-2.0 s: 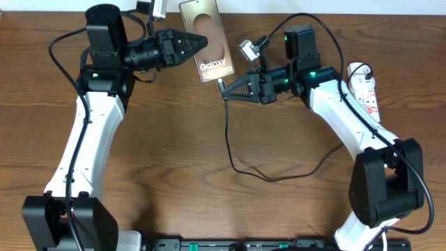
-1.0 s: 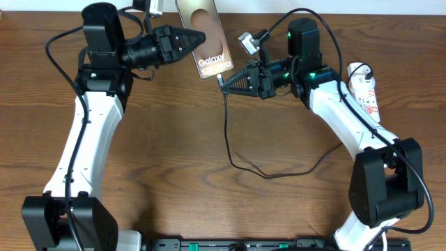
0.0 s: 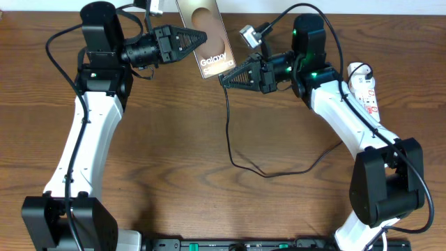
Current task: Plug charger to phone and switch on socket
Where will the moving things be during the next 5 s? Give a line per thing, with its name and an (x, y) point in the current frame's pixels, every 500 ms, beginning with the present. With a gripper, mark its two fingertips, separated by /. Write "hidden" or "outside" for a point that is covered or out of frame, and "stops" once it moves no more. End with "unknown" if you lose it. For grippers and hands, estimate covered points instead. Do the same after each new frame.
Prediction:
Galaxy smartphone: (205, 35) (203, 34) (206, 39) (214, 49) (216, 54) (219, 69) (227, 87) (235, 104) (231, 113) (230, 116) (229, 116)
black charger cable: (294, 173) (294, 173) (295, 173) (298, 173) (299, 174) (304, 184) (309, 197) (314, 209) stops
robot's left gripper: (205, 36)/(205, 36) (204, 36)/(204, 36) (211, 43)/(211, 43) (213, 54)/(214, 54) (215, 57)/(217, 58) (210, 52)/(218, 53) (190, 71)/(207, 63) (154, 90)/(183, 76) stops
robot's right gripper: (225, 81)/(225, 81) (226, 78)/(226, 78) (231, 77)/(226, 69) (233, 74)/(230, 68) (231, 71)/(231, 71) (231, 81)/(231, 81) (236, 110)/(236, 110) (240, 117)/(240, 117) (235, 124)/(238, 124) (239, 124)/(243, 125) (232, 113)/(247, 117)

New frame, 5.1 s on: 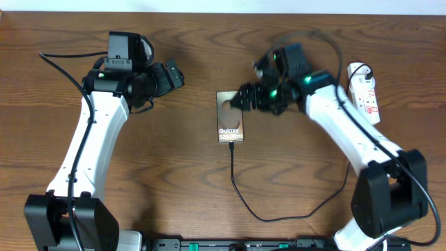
robot's right gripper: (233, 101)/(253, 104) (317, 72)/(353, 77) (386, 84)/(423, 99) (378, 106)/(410, 120) (380, 93)/(410, 108) (373, 91)/(401, 107) (372, 93)/(400, 109) (372, 93)/(399, 109) (371, 94)/(398, 110) (359, 96)/(383, 113) (380, 90)/(412, 104)

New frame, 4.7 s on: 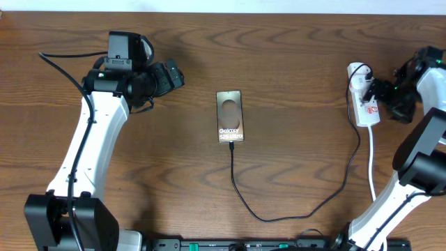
robot's left gripper: (152, 90)/(182, 76) (152, 90)/(182, 76) (152, 90)/(182, 76) (152, 90)/(181, 76) (138, 85)/(171, 70) (115, 97)/(151, 82) (136, 125)/(165, 116) (134, 147)/(163, 139) (125, 150)/(156, 142) (117, 143)/(155, 143) (117, 143)/(156, 144)
robot's right gripper: (366, 99)/(393, 116) (381, 91)/(414, 105) stops

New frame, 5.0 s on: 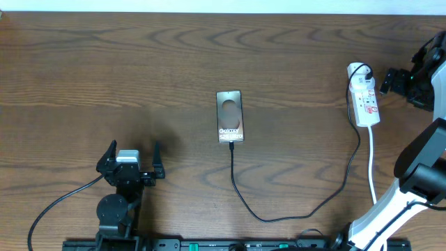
robot's right gripper: (383, 91)/(415, 104) (383, 91)/(415, 104) (387, 86)/(420, 99) (413, 51)/outside (337, 83)/(382, 81) (313, 134)/(350, 130) (298, 158)/(330, 152) (299, 158)/(331, 152) (307, 148)/(343, 140) stops

